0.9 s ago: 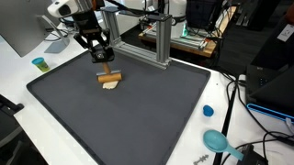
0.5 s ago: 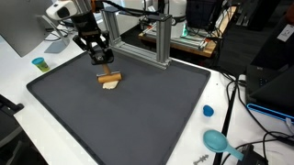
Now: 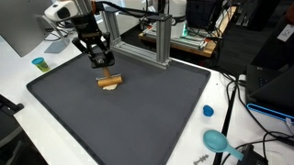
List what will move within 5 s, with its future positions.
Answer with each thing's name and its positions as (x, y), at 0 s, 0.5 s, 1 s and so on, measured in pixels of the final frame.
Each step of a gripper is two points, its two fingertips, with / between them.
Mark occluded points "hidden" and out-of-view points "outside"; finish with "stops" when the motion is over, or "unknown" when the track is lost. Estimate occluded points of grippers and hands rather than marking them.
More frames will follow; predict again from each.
wooden dough roller with black mount: (106, 72) (107, 76) (110, 80) (111, 85) (110, 79) (111, 78) (111, 78) (111, 78) (112, 68) (113, 68) (110, 70)
gripper: (96, 61)/(106, 59) (97, 63)/(107, 61) (99, 67)/(110, 65) (101, 72)/(112, 69) (100, 64)/(112, 62) (101, 65)/(113, 62) (101, 65)/(113, 62) (101, 65)/(112, 62) (102, 50)/(115, 49) (104, 51)/(117, 49) (101, 52)/(114, 51)

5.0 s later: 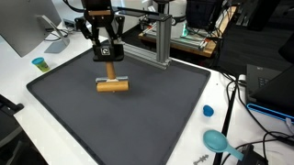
wooden dough roller with black mount: (110, 70) (101, 65) (97, 49) (98, 48) (105, 45) (122, 40) (129, 34) (134, 29) (139, 25) (141, 23) (144, 23)
gripper: (101, 52)/(114, 51) (94, 42)/(106, 44) (93, 25)/(103, 29) (93, 26)/(104, 29) (97, 26)/(107, 29) (118, 18)/(126, 20) (122, 18)/(130, 20) (129, 7)/(137, 9) (133, 9)/(141, 11) (136, 5)/(144, 7) (140, 4)/(148, 6)

